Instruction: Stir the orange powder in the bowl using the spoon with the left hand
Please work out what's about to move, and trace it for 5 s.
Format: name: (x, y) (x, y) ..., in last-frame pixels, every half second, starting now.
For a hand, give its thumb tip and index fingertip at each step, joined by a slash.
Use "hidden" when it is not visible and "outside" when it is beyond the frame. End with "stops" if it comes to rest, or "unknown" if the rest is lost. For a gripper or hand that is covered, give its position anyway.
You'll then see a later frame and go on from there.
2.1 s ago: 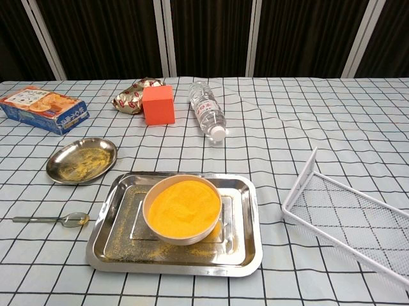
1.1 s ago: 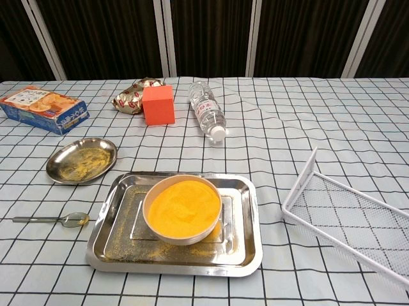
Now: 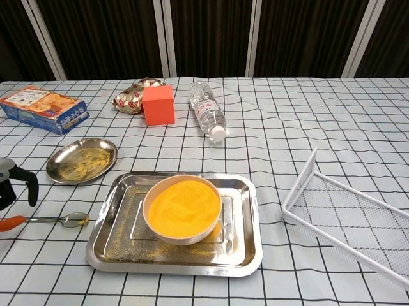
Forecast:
clear plastic spoon: (55, 220) (55, 220) (55, 220) (56, 215) (60, 204) (80, 168) (144, 173) (165, 193) (164, 198) stops
left robot hand: (25, 219)/(33, 205) (31, 222)/(36, 210) (34, 223)/(37, 213) (36, 218)/(39, 210) (39, 205)/(42, 200) (58, 168)/(60, 161) (120, 168)/(123, 163) (139, 184)/(143, 174) (131, 191)/(144, 158) (127, 187)/(138, 163) (137, 189)/(146, 173)

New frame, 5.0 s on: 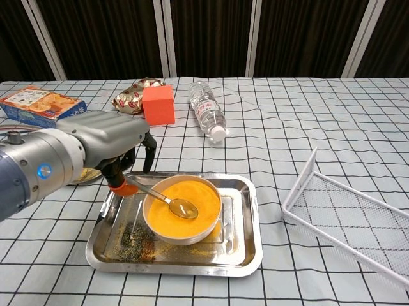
clear plastic spoon: (164, 198) (164, 198) (164, 198) (164, 197) (164, 192) (166, 180) (177, 160) (185, 159) (168, 159) (176, 168) (187, 184)
left robot hand: (137, 189)/(146, 173) (144, 191)/(151, 179) (144, 193)/(150, 182) (146, 194)/(150, 186) (146, 190)/(148, 184) (148, 174)/(151, 168) (159, 143)/(164, 139) (176, 137)/(183, 134) (160, 138)/(168, 134) (169, 149)/(176, 145) (180, 164)/(188, 161)

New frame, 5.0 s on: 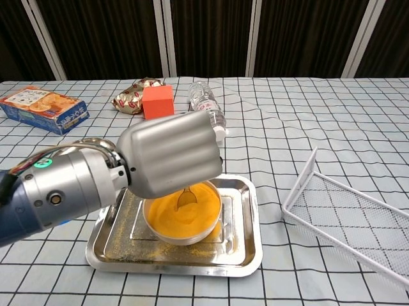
clear plastic spoon: (187, 184) (181, 169) (180, 159) (189, 167) (194, 177) (180, 172) (182, 177) (181, 187) (177, 178) (179, 170) (193, 181)
left robot hand: (180, 164)/(188, 161) (173, 146)/(182, 143) (173, 139)/(180, 135) (183, 149)/(190, 145) (186, 158)/(195, 154) (172, 149)/(180, 145) (173, 150)/(181, 146) (173, 163)/(181, 159) (168, 156)/(176, 153) (169, 147)/(178, 143) (182, 156)/(191, 152)

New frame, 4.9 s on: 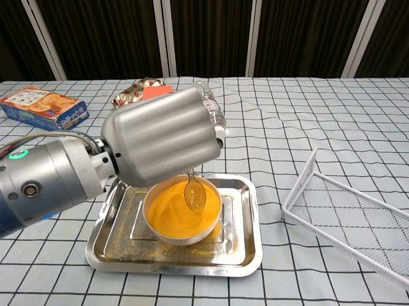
clear plastic spoon: (191, 177) (195, 189) (185, 180) (175, 165) (177, 162) (175, 168) (180, 179) (196, 183) (199, 176) (183, 165) (168, 156)
left robot hand: (181, 151)/(189, 147) (185, 168)/(194, 164) (176, 161)/(184, 157) (166, 145)/(174, 141) (169, 144)/(177, 140) (169, 152)/(178, 148) (177, 164)/(185, 161) (192, 168)/(200, 164) (194, 158)/(202, 155) (177, 145)/(185, 141) (161, 136)/(169, 132)

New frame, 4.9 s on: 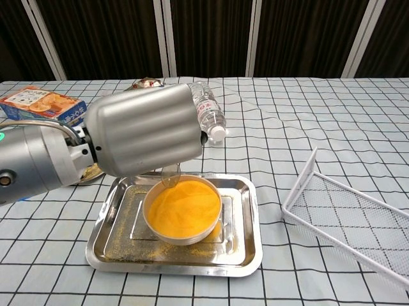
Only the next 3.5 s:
clear plastic spoon: (171, 157) (158, 152) (84, 122) (63, 141) (58, 153) (61, 155) stops
left robot hand: (164, 137)/(172, 133) (149, 130)/(157, 126) (68, 106)/(75, 101) (46, 130)/(51, 123) (41, 148)/(42, 130) (38, 147)/(27, 122) outside outside

